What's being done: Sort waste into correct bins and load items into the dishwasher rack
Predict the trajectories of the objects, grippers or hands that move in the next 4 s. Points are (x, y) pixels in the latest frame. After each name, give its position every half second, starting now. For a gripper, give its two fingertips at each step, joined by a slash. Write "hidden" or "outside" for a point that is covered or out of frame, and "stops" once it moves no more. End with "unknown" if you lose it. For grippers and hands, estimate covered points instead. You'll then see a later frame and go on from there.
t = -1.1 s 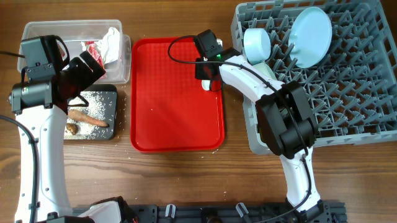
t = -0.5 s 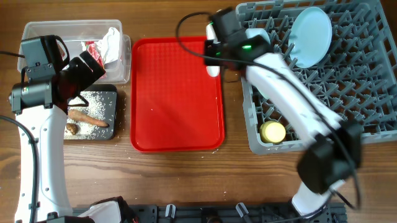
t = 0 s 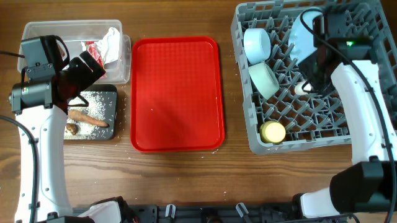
white plastic spoon: (318, 87) (304, 99) stops
robot's left gripper: (71, 86)/(97, 65) (71, 86)/(97, 65) (71, 86)/(97, 65) (71, 86)/(97, 65) (71, 86)/(97, 65) (70, 85)/(98, 64) (97, 105)/(129, 102) (96, 121)/(126, 116) (96, 121)/(126, 116)
robot's right gripper: (315, 81)/(316, 82) (305, 74)/(319, 103) (305, 84)/(344, 89) (287, 104)/(323, 101) (292, 110)/(320, 114) stops

